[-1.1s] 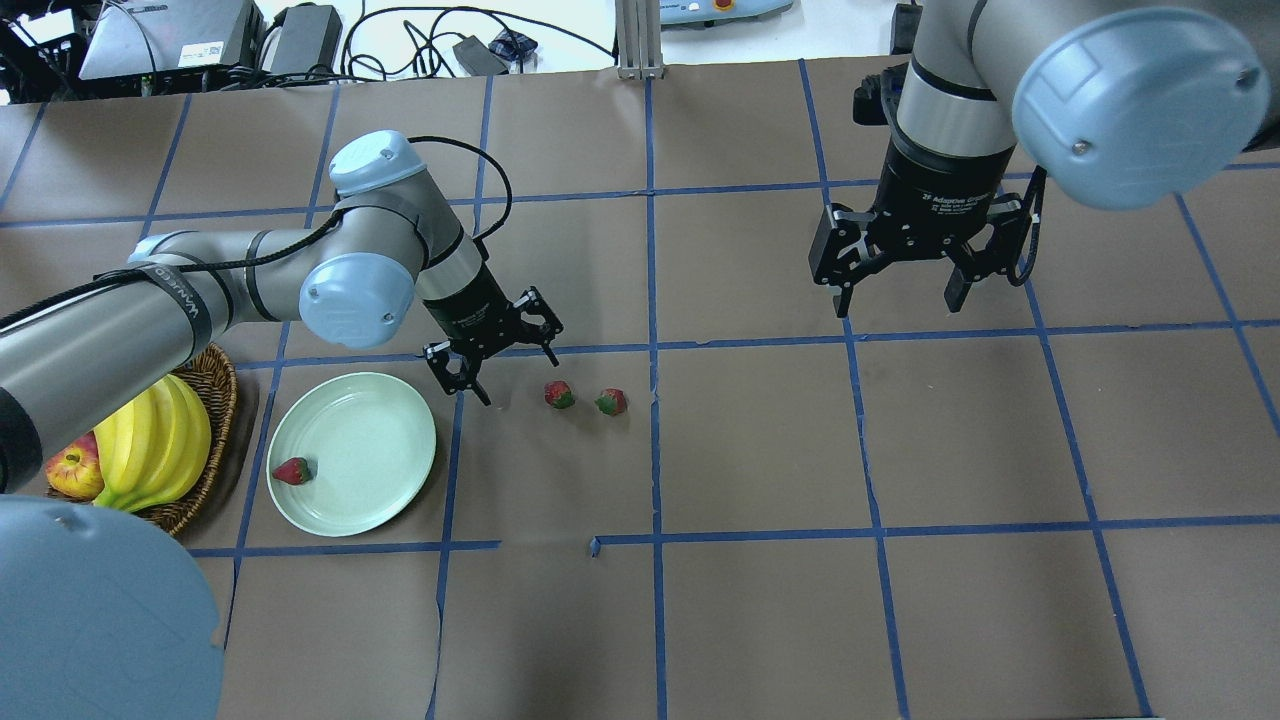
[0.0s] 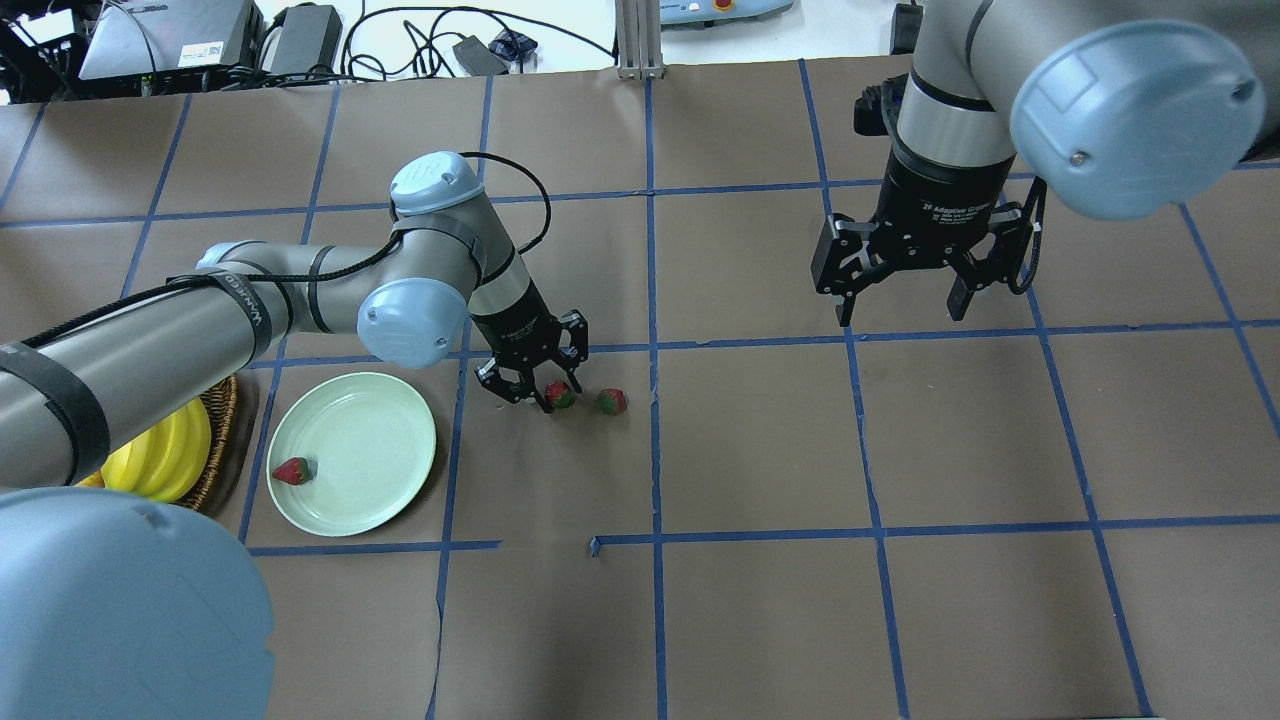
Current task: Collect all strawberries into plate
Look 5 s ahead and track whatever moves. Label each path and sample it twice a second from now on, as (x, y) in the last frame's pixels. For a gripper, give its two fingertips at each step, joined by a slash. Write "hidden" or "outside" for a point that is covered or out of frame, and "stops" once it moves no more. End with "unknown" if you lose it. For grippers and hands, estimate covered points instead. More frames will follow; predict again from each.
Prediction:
red strawberry: (558, 394) (536, 381) (481, 413) (421, 450) (361, 486) (354, 498) stops
robot's left gripper: (542, 408)/(577, 385) (530, 394)/(552, 382) (462, 373)/(488, 369) (362, 395)/(389, 398) (330, 419)/(376, 427) (330, 373)/(404, 383) (415, 348)/(487, 361) (496, 352)/(563, 362) (542, 375)/(605, 386) (565, 390)/(626, 402) (584, 392)/(629, 401)
robot's right gripper: (846, 319)/(949, 314) (847, 319)/(949, 313) (847, 320)/(949, 315) (847, 321)/(949, 315) (846, 319)/(948, 314) (848, 322)/(950, 316) (852, 325)/(954, 318) (862, 325)/(965, 317) (863, 328)/(965, 320) (862, 338)/(964, 331) (861, 340)/(963, 333)

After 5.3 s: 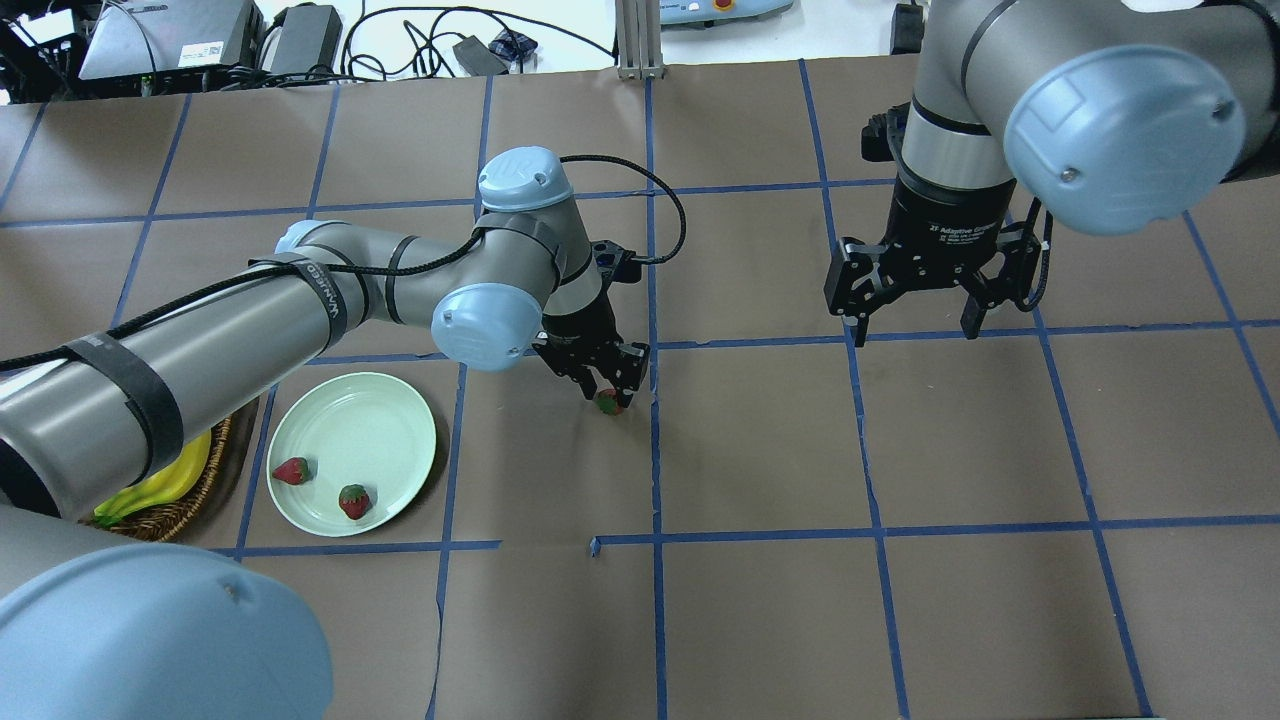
red strawberry: (610, 402) (603, 396) (558, 380) (476, 386) (414, 410) (359, 433) (322, 495) stops
robot's left gripper: (589, 393)/(629, 400) (596, 395)/(617, 399) (563, 370)/(584, 377) (465, 383)/(484, 394) (391, 403)/(407, 417) (353, 428)/(370, 444) (343, 381)/(398, 416) (374, 325)/(451, 335) (371, 289)/(464, 295) (338, 303)/(444, 305) (326, 311)/(436, 311)
robot's right gripper: (861, 340)/(963, 333) (861, 339)/(963, 332) (861, 338)/(963, 331) (861, 335)/(962, 327) (861, 335)/(962, 328) (862, 338)/(964, 330) (864, 335)/(967, 327) (859, 318)/(962, 311) (856, 294)/(959, 287) (856, 285)/(958, 277) (855, 277)/(959, 270)

